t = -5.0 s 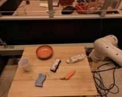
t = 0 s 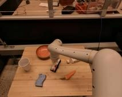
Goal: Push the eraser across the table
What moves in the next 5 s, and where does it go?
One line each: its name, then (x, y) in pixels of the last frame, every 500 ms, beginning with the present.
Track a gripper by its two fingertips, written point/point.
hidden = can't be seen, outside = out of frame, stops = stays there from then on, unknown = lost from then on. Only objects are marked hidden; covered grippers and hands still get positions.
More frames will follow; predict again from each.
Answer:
robot's right gripper: (54, 64)/(53, 63) (52, 65)/(52, 64) (54, 67)/(54, 66) (56, 67)/(55, 66) (55, 68)/(55, 67) (55, 68)/(55, 67) (55, 69)/(55, 68) (55, 69)/(55, 68) (55, 67)/(54, 66) (55, 65)/(55, 64) (59, 64)/(58, 63)

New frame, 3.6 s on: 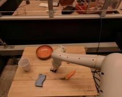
black and white eraser: (55, 65) (55, 65) (55, 65) (55, 65) (55, 65) (55, 65) (54, 65) (51, 66) (47, 68) (45, 67) (43, 67)
robot's right gripper: (55, 69)/(55, 68) (55, 67)/(54, 66) (56, 65)/(55, 64) (60, 64)/(59, 64) (61, 65)/(61, 64) (61, 64)/(60, 63) (59, 64)/(59, 63) (55, 66)/(54, 65) (52, 69)/(51, 68) (48, 71)/(48, 70) (48, 69)/(47, 68)

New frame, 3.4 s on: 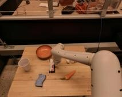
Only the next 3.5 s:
black and white eraser: (52, 66) (47, 68) (45, 67) (44, 67) (42, 67) (41, 67) (40, 67) (39, 68)
robot's right gripper: (56, 66)/(56, 65) (52, 69)/(51, 68) (49, 70)/(48, 69) (48, 69)/(47, 68) (47, 70)/(46, 69) (46, 70)/(45, 69) (45, 69)/(44, 68) (44, 69)/(43, 68)

